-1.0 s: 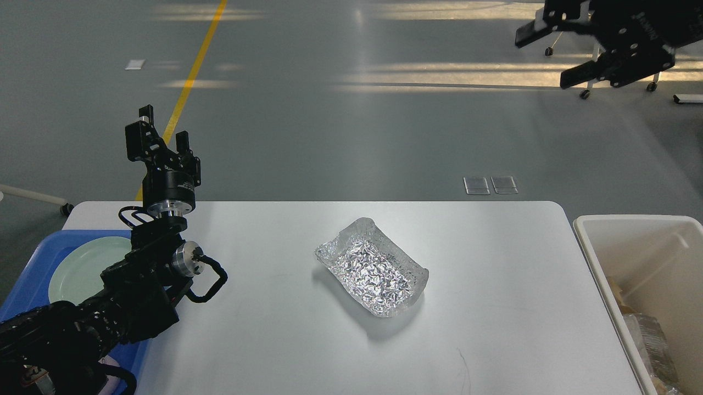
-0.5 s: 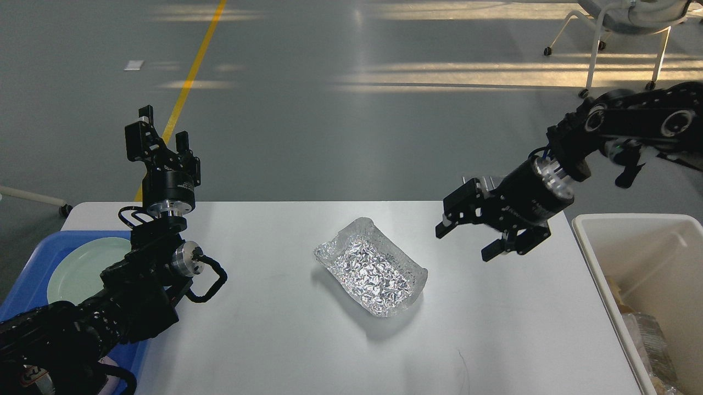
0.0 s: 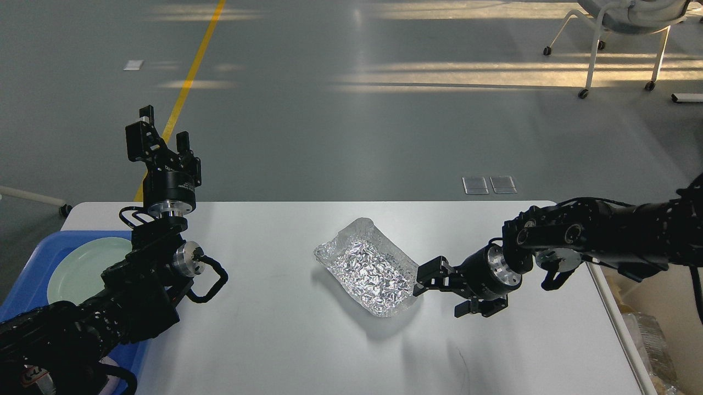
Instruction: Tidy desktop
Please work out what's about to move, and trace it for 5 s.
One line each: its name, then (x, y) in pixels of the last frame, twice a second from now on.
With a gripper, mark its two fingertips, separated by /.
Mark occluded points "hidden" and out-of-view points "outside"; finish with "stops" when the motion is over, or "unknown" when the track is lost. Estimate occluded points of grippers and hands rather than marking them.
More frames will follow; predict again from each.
crumpled aluminum foil tray: (371, 268) (369, 268) (365, 269) (361, 270) (376, 221) (394, 169) (409, 172) (529, 186) (627, 230) (660, 253) (642, 291)
robot's right gripper: (416, 291)/(453, 310) (412, 282)/(439, 313) (409, 305)/(409, 305) (401, 301)/(401, 301) (422, 269)/(422, 269) (470, 192)/(470, 192) (479, 179)/(479, 179) (599, 190)/(599, 190) (692, 227)/(692, 227) outside outside

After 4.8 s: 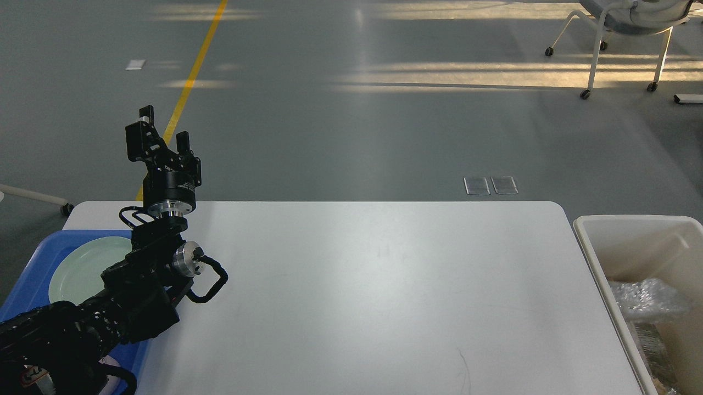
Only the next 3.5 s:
crumpled aluminum foil tray: (646, 301) (633, 272) (628, 290) (627, 292) (627, 292) (627, 292) (627, 292) hidden
robot's right gripper: outside (687, 215)/outside (573, 178)/(630, 175) (429, 137)/(488, 138) (365, 54)/(417, 72) (349, 16)/(388, 50) (351, 33)/(376, 77) (396, 33)/(391, 83)

